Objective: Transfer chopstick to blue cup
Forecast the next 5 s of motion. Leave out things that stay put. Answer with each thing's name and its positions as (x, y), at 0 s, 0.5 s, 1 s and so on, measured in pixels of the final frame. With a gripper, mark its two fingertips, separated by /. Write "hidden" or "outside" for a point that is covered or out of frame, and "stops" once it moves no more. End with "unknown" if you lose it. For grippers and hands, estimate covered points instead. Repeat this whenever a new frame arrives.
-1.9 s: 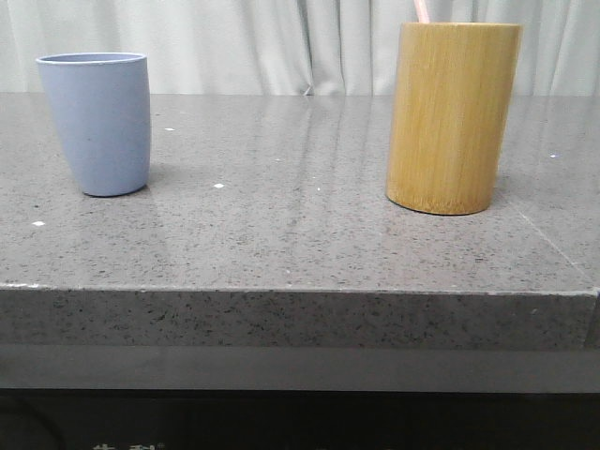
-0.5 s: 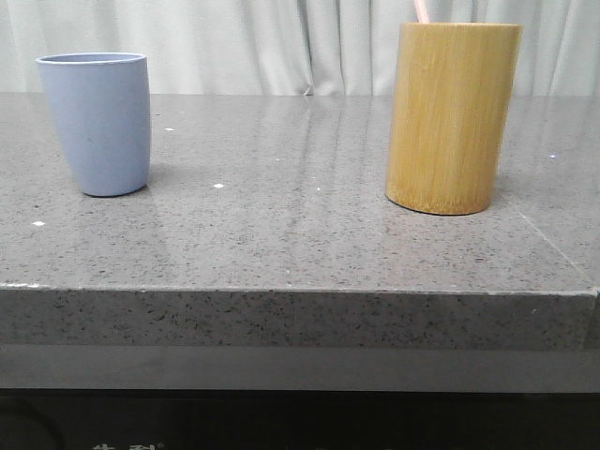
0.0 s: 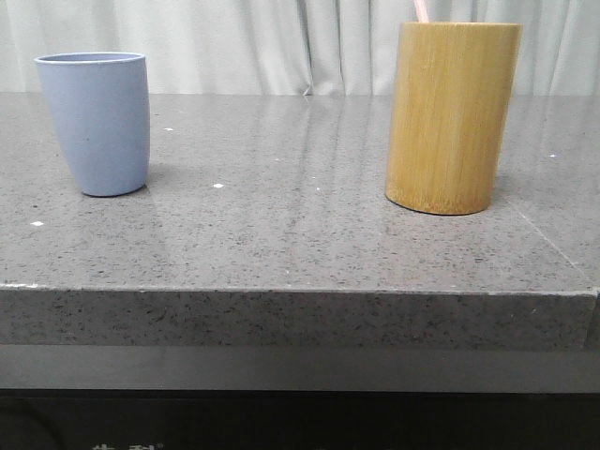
blue cup: (99, 123) (99, 123) (99, 123) (99, 123) (99, 123) (99, 123) (101, 123) (108, 108) (218, 92) (281, 115) (300, 129)
black gripper: outside outside outside outside outside (87, 43)/(184, 60) (123, 93)/(167, 98) (141, 97)/(164, 96) (251, 78)/(275, 76) (314, 104)/(337, 102) (319, 109)/(360, 108)

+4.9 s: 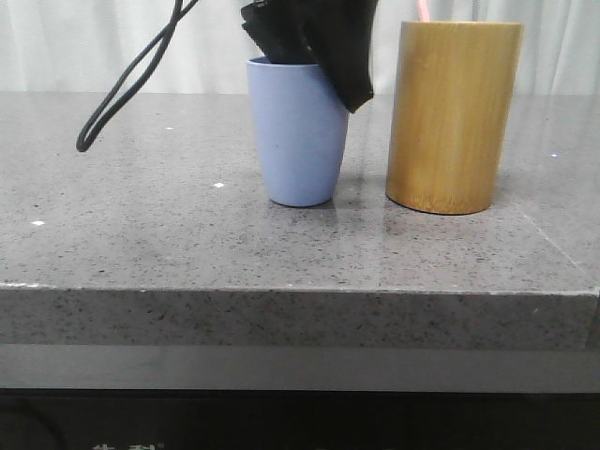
pink chopstick: (438, 82) (438, 82) (438, 82) (438, 82) (438, 82) (438, 82) (438, 82) (438, 62) hidden hidden (288, 68)

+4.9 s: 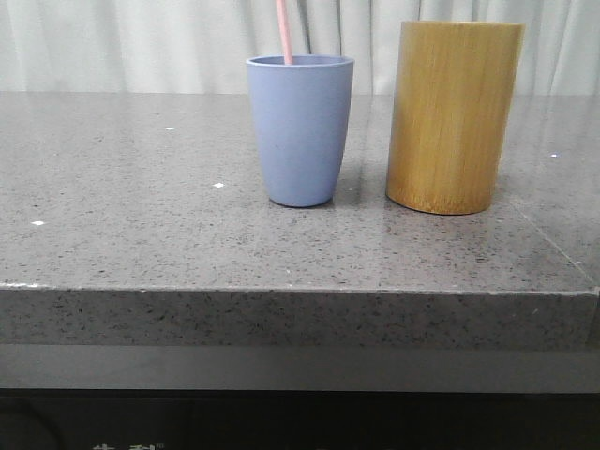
pink chopstick: (289, 67) (286, 72) (283, 77) stops

